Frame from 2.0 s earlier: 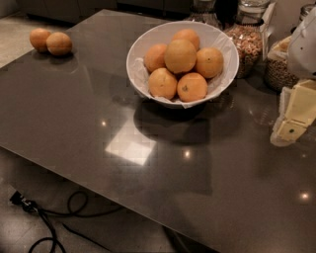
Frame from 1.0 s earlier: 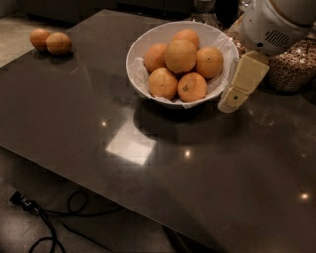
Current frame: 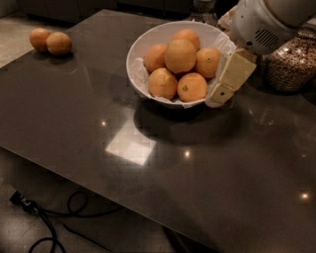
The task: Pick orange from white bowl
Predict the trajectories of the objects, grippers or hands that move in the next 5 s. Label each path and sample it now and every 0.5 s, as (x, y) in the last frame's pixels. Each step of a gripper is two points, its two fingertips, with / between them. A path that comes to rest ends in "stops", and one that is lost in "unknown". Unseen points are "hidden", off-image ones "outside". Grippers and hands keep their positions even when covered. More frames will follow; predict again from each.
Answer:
robot gripper: (211, 103)/(221, 24) (192, 99)/(217, 26) (188, 91)/(216, 18) (175, 92)/(208, 24) (166, 91)/(200, 26) (159, 89)/(194, 25) (158, 83)/(194, 22) (160, 78)/(195, 19) (166, 74)/(197, 18) (170, 71)/(198, 21) (167, 72)/(193, 26)

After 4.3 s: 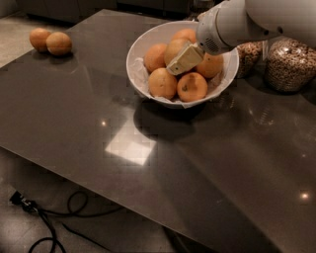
robot gripper: (170, 71)/(199, 19) (168, 72)/(195, 24) (166, 73)/(190, 30) (163, 73)/(185, 34) (159, 74)/(181, 34) (161, 75)/(183, 36) (162, 76)/(185, 36) (166, 68)/(184, 42) (166, 68)/(185, 43) (166, 68)/(185, 43) (167, 61)/(184, 34)

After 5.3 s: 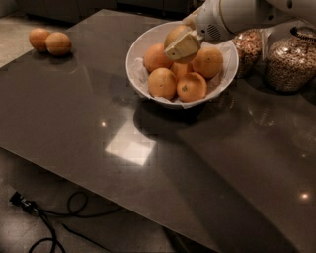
yellowish orange: (182, 44) (180, 44) (180, 53) (180, 61) (179, 62) (178, 62) (180, 61) (180, 59) stops
robot gripper: (168, 54)/(184, 26) (170, 53)/(181, 25) (170, 60)/(181, 33) (170, 67)/(182, 40) (169, 66)/(181, 40) (168, 66)/(181, 40) (169, 58)/(185, 34) (169, 62)/(193, 24) (169, 66)/(201, 15) (170, 75)/(197, 33) (172, 75)/(194, 41)

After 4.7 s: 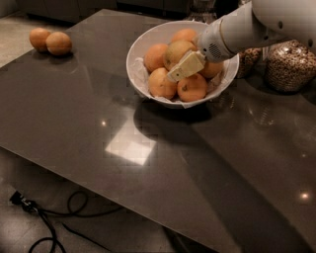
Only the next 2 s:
robot gripper: (171, 78)/(195, 40) (172, 74)/(193, 42) (174, 71)/(191, 45) (173, 70)/(190, 43) (171, 65)/(190, 39)

